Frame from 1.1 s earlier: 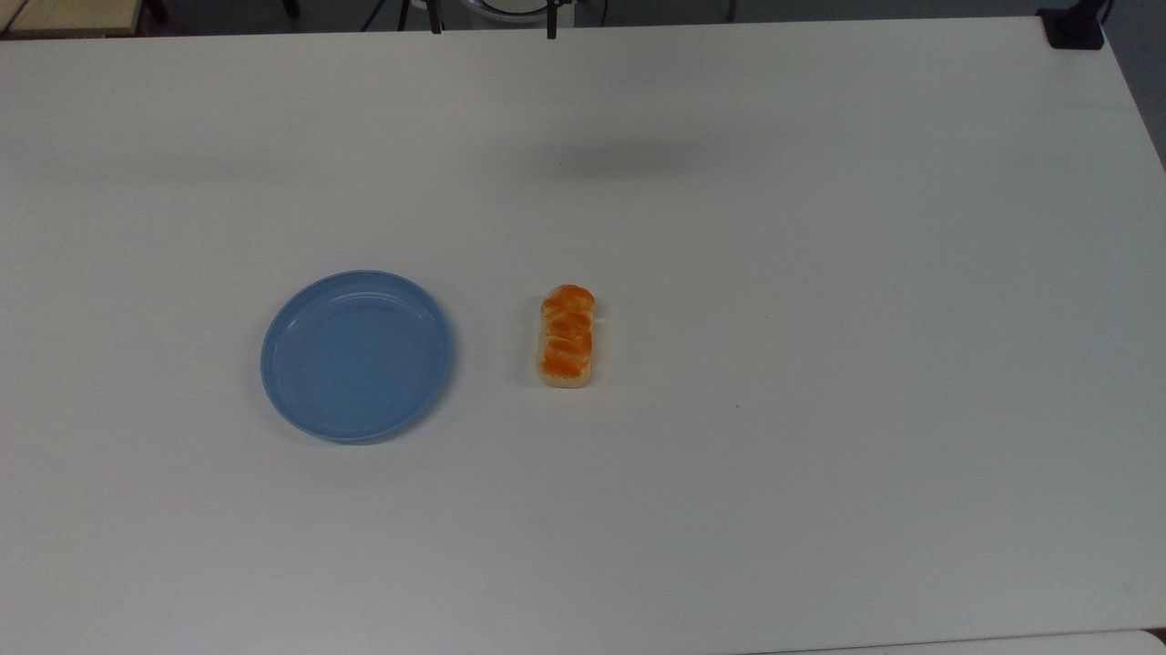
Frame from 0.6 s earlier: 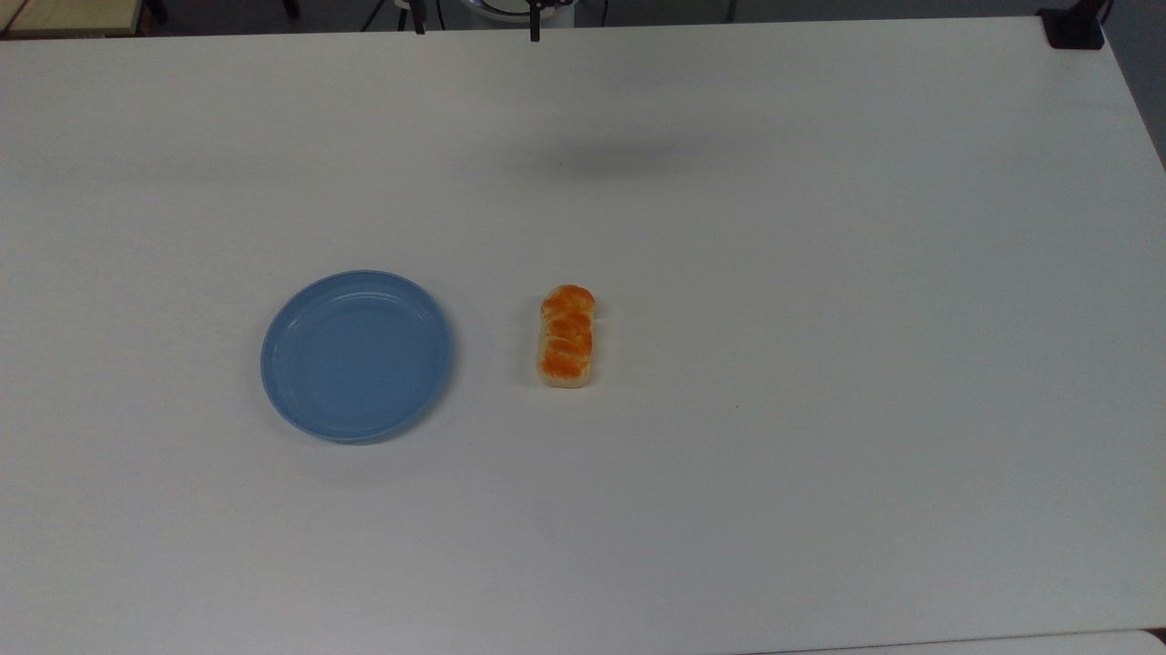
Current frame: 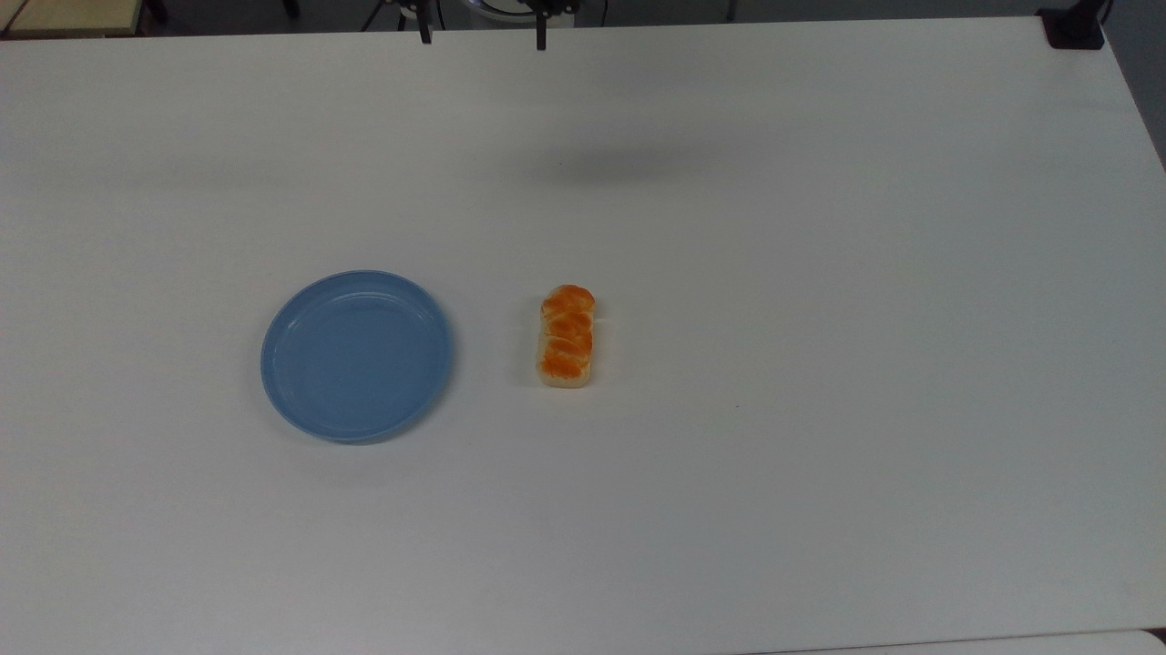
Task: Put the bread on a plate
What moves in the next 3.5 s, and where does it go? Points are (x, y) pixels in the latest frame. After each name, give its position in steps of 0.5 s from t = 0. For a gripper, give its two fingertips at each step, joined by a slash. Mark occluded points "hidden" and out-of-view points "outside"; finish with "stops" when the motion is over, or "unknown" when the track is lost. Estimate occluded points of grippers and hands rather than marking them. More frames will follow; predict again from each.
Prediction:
bread roll: (567, 337) (567, 337) (567, 337) (567, 337) (560, 335) (527, 334) (401, 335) (364, 346)
gripper: (432, 43)/(535, 48) (493, 171)/(588, 170) (510, 288)/(594, 287) (524, 329)/(603, 330) (538, 338)/(589, 339) (502, 341)/(549, 338) (358, 333)/(407, 327) (330, 347)/(393, 340)

